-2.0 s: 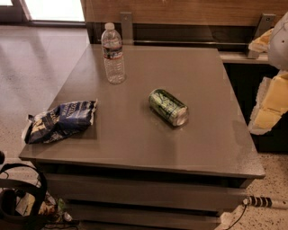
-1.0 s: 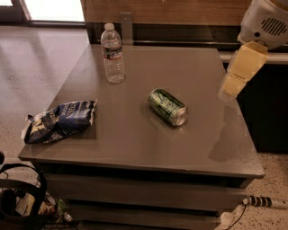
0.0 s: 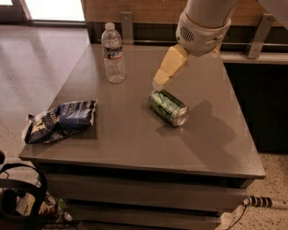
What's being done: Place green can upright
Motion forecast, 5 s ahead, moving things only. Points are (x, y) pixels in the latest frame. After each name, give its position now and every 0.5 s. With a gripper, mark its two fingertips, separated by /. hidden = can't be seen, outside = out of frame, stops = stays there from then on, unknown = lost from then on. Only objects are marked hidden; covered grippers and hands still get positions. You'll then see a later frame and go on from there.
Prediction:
green soda can: (169, 107) (169, 107) (169, 107) (169, 107) (169, 107) (169, 107) (169, 107) (169, 107) (169, 107) (169, 105) (169, 98)
robot gripper: (158, 86)/(215, 56) (154, 87)/(212, 58) (152, 93)/(208, 65) (151, 102)/(204, 75) (149, 111)/(200, 85) (146, 112)/(196, 89) (143, 113)/(192, 93) (155, 115)/(183, 100) (157, 114)/(181, 100) (157, 112)/(180, 98) (157, 105)/(179, 91)

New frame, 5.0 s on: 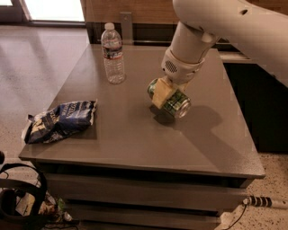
green soda can: (169, 98) (171, 89) (173, 80) (181, 84) (186, 87) (181, 86) (174, 89) (169, 92) (165, 95) (165, 98) (169, 100)
robot gripper: (157, 105)/(179, 91) (160, 96)/(175, 81) (162, 87)/(171, 71) (173, 92)/(178, 76) (178, 94)/(182, 78) (173, 94)/(178, 77) (166, 96)/(172, 80) (161, 99)/(168, 83) (156, 102)/(164, 86) (157, 104)/(164, 88) (160, 106)/(169, 91)

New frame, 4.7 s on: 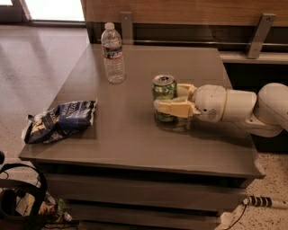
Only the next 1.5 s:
green soda can: (165, 99) (171, 101) stops
robot gripper: (157, 105)/(165, 89) (162, 106)/(171, 91) stops

